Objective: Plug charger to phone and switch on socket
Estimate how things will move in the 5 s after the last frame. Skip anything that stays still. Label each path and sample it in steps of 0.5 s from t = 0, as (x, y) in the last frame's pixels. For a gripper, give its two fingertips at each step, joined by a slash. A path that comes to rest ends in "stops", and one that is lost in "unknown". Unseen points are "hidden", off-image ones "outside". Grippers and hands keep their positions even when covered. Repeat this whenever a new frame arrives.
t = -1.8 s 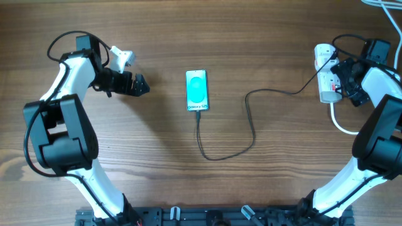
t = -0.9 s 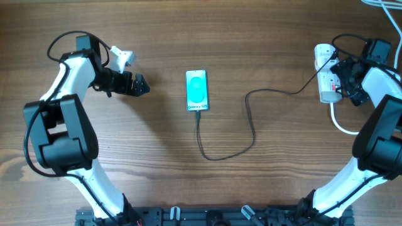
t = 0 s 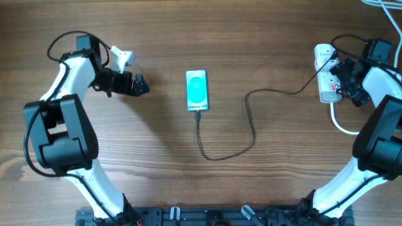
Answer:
robot's right gripper: (337, 74)/(355, 96) (338, 73)/(355, 96) (337, 70)/(355, 92) (335, 72)/(353, 94) (335, 73)/(354, 94) (330, 75)/(357, 88) (330, 75)/(357, 87) (338, 69)/(366, 81) stops

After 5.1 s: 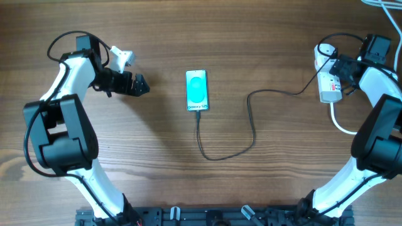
robot's right gripper: (339, 67)/(367, 80) (339, 67)/(367, 80) (339, 67)/(367, 80) (344, 59)/(372, 72) (385, 19)/outside (373, 27)/outside (346, 38)/(386, 51) (310, 87)/(345, 94) (281, 120)/(311, 123) (278, 120)/(306, 121) (277, 131)/(305, 132)

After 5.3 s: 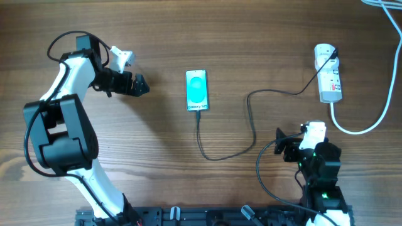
robot's left gripper: (128, 87)/(149, 90) (128, 87)/(149, 90) (128, 87)/(149, 90) (128, 87)/(149, 90) (128, 87)/(149, 90) (128, 87)/(149, 90) (128, 86)/(149, 90) (115, 59)/(141, 69) (86, 55)/(121, 68) (115, 69)/(144, 83) (139, 80)/(165, 90)
robot's right gripper: (278, 129)/(307, 130) (290, 115)/(324, 113) stops

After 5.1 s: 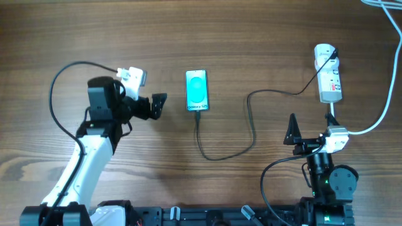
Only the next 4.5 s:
robot's left gripper: (139, 87)/(165, 96) (139, 119)/(165, 125) (137, 137)/(164, 142) (132, 129)/(160, 135) (118, 118)/(151, 126) (112, 117)/(146, 123) (118, 116)/(151, 125) stops

